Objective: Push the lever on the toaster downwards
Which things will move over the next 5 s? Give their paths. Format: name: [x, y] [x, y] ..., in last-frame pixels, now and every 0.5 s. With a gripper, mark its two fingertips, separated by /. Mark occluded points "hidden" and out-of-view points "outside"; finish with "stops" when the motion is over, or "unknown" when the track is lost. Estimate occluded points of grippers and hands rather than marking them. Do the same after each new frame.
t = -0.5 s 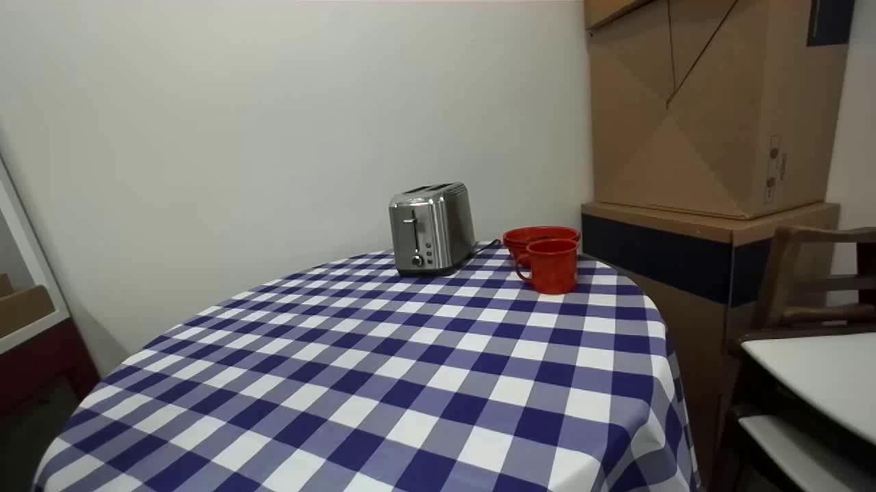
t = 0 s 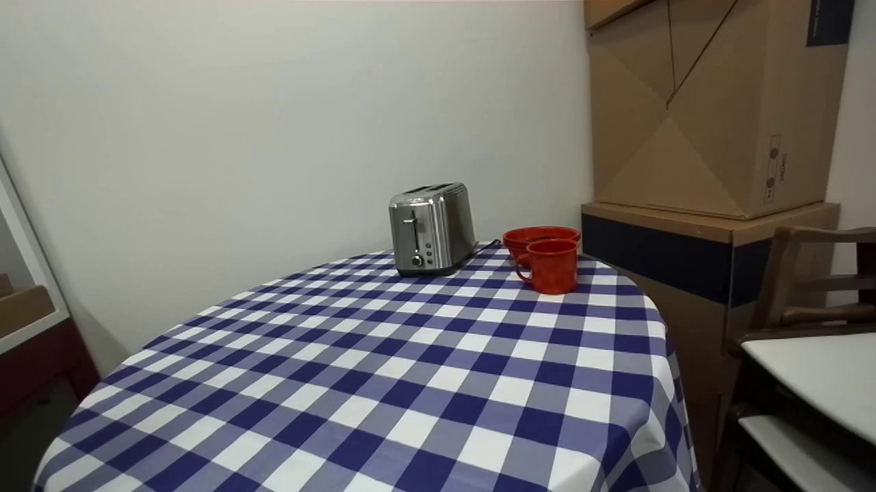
gripper: outside outside/[191, 7] [334, 44]/[285, 51] [380, 78]/[338, 85] [409, 106]/[373, 112] [409, 132]/[393, 135] [406, 159]/[405, 159] [410, 185]/[409, 185] [410, 201]/[410, 201] [410, 204]/[410, 204] [410, 214]/[410, 214]

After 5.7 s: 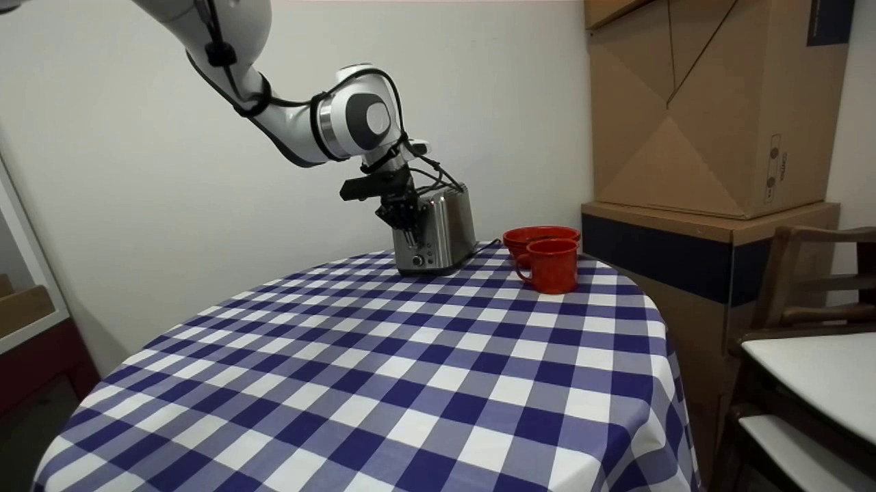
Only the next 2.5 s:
gripper: [415, 245]/[414, 245] [416, 246]/[415, 246] [412, 232]/[402, 232] [419, 185]/[391, 187] [415, 169]/[380, 170] [391, 157]/[351, 158]

